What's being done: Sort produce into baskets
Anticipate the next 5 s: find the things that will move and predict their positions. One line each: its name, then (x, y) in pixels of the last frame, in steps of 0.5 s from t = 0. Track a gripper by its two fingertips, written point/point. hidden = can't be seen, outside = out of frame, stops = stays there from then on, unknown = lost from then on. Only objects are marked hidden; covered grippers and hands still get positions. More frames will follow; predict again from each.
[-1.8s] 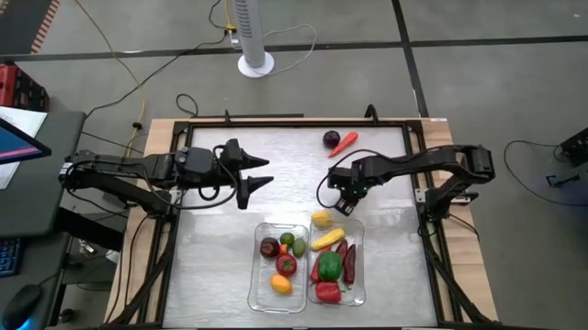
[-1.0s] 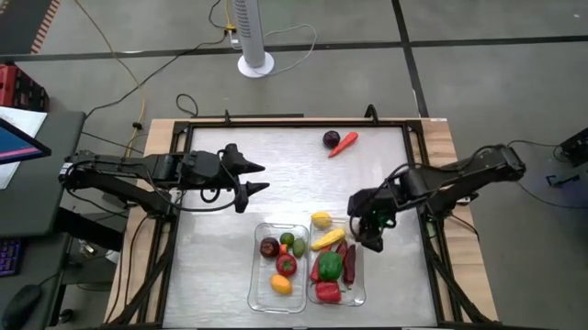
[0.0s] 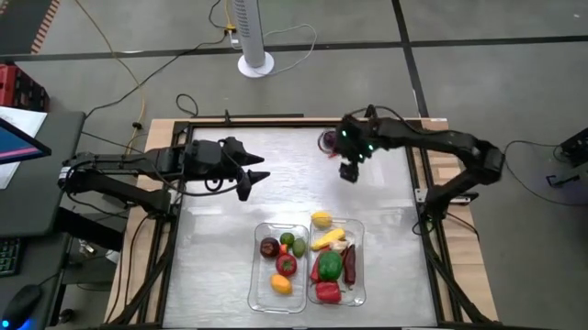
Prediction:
orange carrot: (344, 144) (344, 144) (344, 144) (344, 144) (344, 144) (344, 144) (344, 144) (344, 144) (344, 148) (345, 150) (347, 159)
robot's left gripper: (265, 160)/(270, 173) (260, 153)/(267, 163) (259, 150)/(267, 160) (259, 149)/(267, 159) (259, 151)/(267, 160) (260, 153)/(267, 162) (259, 149)/(266, 159) stops
robot's right gripper: (339, 172)/(343, 159) (333, 158)/(338, 147) (327, 146)/(336, 132) (322, 139)/(332, 126) (328, 140)/(337, 127) (338, 124)/(348, 112) (357, 145)/(363, 133) (354, 143)/(356, 129) (350, 151)/(350, 138) (353, 155)/(353, 147) (360, 162)/(361, 156)

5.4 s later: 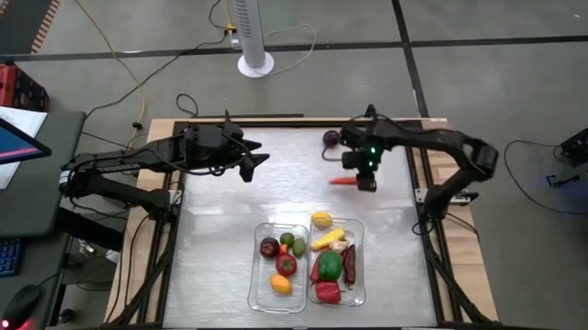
orange carrot: (347, 182) (335, 217) (332, 243) (335, 237) stops
yellow lemon: (322, 219) (322, 219) (322, 219) (322, 219) (322, 219) (322, 219) (329, 213) stops
robot's left gripper: (262, 145)/(269, 154) (266, 151)/(272, 161) (271, 160)/(277, 170) (278, 173)/(282, 184) (271, 178)/(274, 189) (268, 177)/(271, 189) (260, 175)/(263, 186) (253, 174)/(256, 185) (250, 175)/(253, 186) (249, 171)/(253, 182) (247, 169)/(253, 179)
robot's right gripper: (361, 184)/(361, 177) (349, 223)/(349, 215) (342, 242)/(344, 229) (325, 214)/(330, 201) (316, 213)/(322, 200) (314, 218)/(322, 206) (325, 212)/(330, 197) (326, 191)/(333, 177) (323, 201)/(322, 187) (334, 212)/(331, 198) (333, 215)/(327, 201)

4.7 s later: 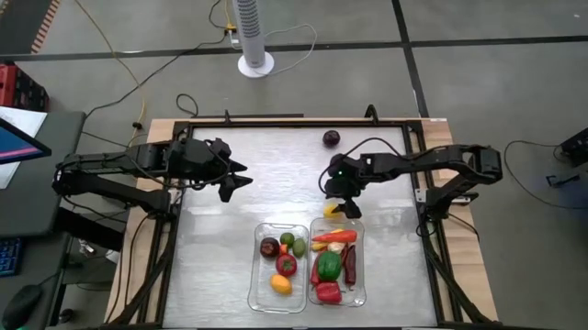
yellow lemon: (333, 211) (333, 211) (335, 203) (338, 205) (338, 230) (319, 240) (292, 243) (287, 246) (287, 248) stops
robot's left gripper: (247, 169)/(253, 180) (247, 165)/(253, 175) (247, 164)/(253, 175) (248, 162)/(254, 173) (250, 160)/(256, 171) (259, 154)/(263, 166) (256, 151)/(257, 164) (255, 156)/(257, 167) (260, 153)/(265, 165) (268, 150)/(275, 160) (263, 136)/(272, 144)
robot's right gripper: (330, 213)/(326, 199) (335, 218)/(328, 205) (335, 212)/(331, 201) (337, 210)/(334, 198) (351, 249)/(348, 236) (320, 246)/(317, 233) (287, 252)/(283, 237) (288, 248)/(283, 229) (316, 164)/(321, 147) (343, 151)/(350, 135) (330, 146)/(338, 130)

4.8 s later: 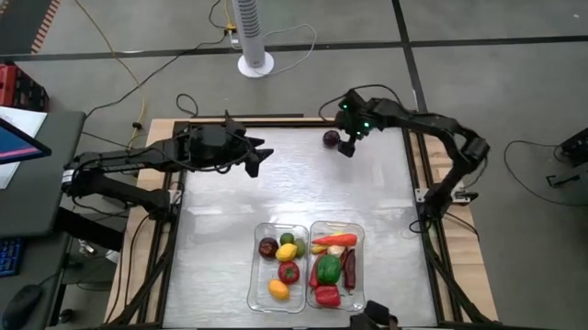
robot's left gripper: (265, 141)/(273, 150) (263, 137)/(272, 144) (273, 143)/(281, 148) (309, 133)/(316, 139) (329, 127)/(336, 134) (328, 127)/(333, 138) (331, 151)/(335, 161) (319, 152)/(322, 159) (296, 153)/(301, 159) stops
robot's right gripper: (337, 149)/(345, 133) (324, 140)/(334, 125) (324, 120)/(336, 108) (337, 137)/(350, 126) (338, 146)/(350, 134) (341, 141)/(353, 130) (345, 146)/(355, 134) (346, 150)/(353, 139) (340, 156)/(347, 144) (333, 152)/(339, 137) (330, 151)/(336, 136)

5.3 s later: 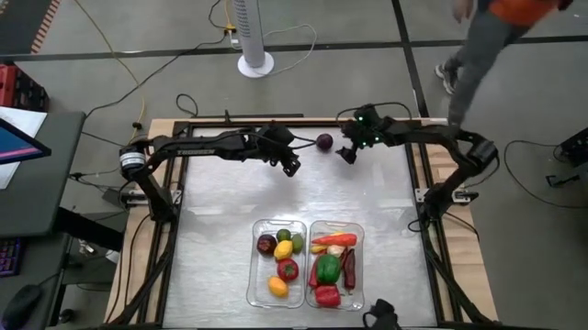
dark purple round produce: (324, 142) (324, 142) (310, 142) (301, 142) (301, 142) (306, 144) (310, 147) (313, 151) (314, 153) (317, 158) (319, 161)
robot's left gripper: (293, 151)/(298, 157) (286, 144)/(291, 150) (267, 146)/(272, 152) (273, 151)/(278, 156) (296, 142)/(305, 149) (298, 135)/(312, 148) (306, 138)/(315, 152) (308, 144)/(315, 157) (309, 147)/(312, 156) (315, 156)/(316, 163) (317, 150)/(318, 157)
robot's right gripper: (334, 152)/(342, 138) (333, 140)/(348, 131) (317, 145)/(328, 135) (327, 138)/(339, 128) (334, 131)/(347, 121) (333, 134)/(345, 124) (331, 138)/(344, 128) (329, 143)/(342, 132) (330, 142)/(342, 131) (336, 137)/(348, 127) (340, 129)/(352, 119)

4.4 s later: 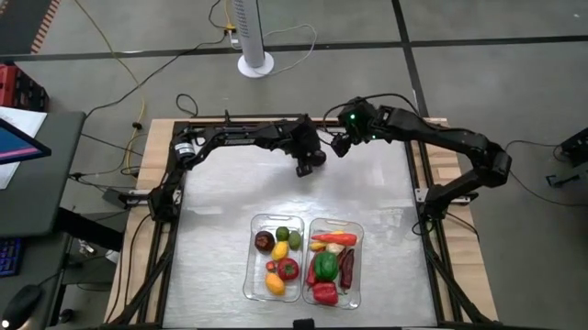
dark purple round produce: (317, 158) (318, 160) (320, 163) (320, 165) (320, 168) (317, 170) (315, 175) (311, 170) (311, 167) stops
robot's left gripper: (313, 153)/(314, 160) (317, 153)/(318, 161) (313, 150)/(315, 158) (315, 160)/(317, 167) (314, 163)/(316, 170) (311, 163)/(313, 170) (311, 170)/(311, 177) (306, 163)/(307, 171) (306, 161)/(307, 169) stops
robot's right gripper: (333, 139)/(345, 129) (342, 128)/(355, 118) (329, 135)/(339, 123) (325, 134)/(337, 122) (314, 135)/(326, 122) (316, 137)/(328, 123) (311, 144)/(319, 128) (312, 145)/(320, 129) (311, 145)/(318, 129) (309, 141)/(317, 124) (304, 148)/(310, 131)

